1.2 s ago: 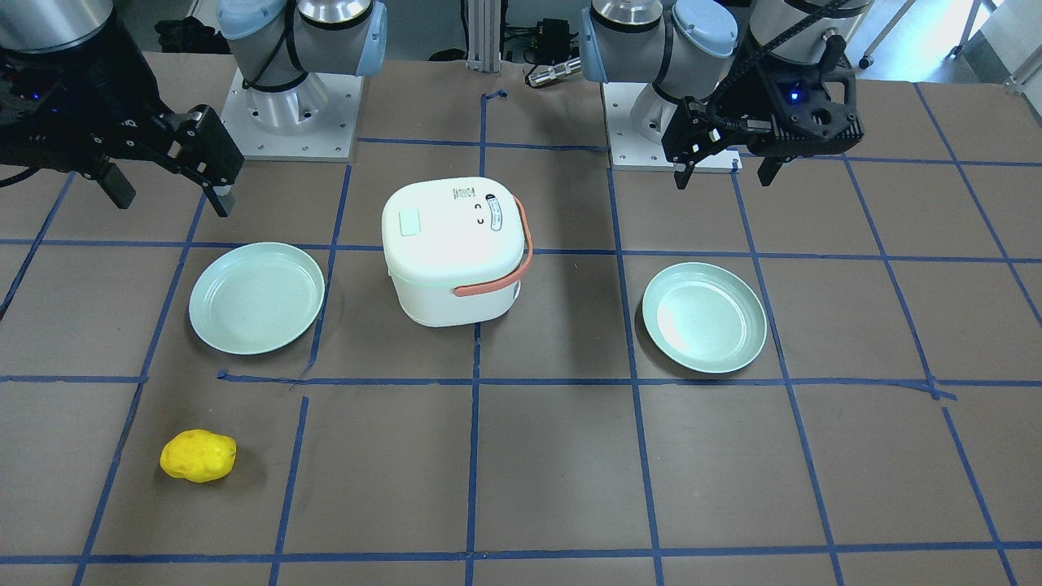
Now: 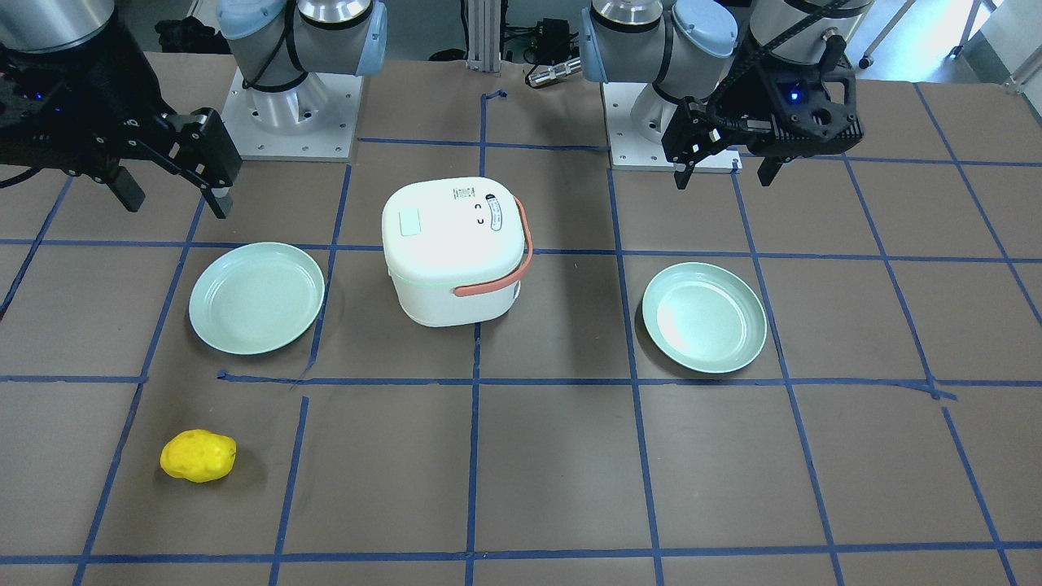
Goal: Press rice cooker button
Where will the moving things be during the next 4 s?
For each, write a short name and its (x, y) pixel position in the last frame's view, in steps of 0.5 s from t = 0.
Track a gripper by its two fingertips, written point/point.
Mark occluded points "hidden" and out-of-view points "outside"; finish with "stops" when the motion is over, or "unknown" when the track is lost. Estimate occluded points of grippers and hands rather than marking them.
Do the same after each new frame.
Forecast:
robot's right gripper: (225, 210)/(136, 202) (248, 211)/(210, 209) (308, 203)/(308, 203) (378, 219)/(378, 219) (401, 233)/(401, 233) (405, 229)/(405, 229) (405, 231)/(396, 231) (385, 231)/(321, 226) (273, 219)/(182, 213)

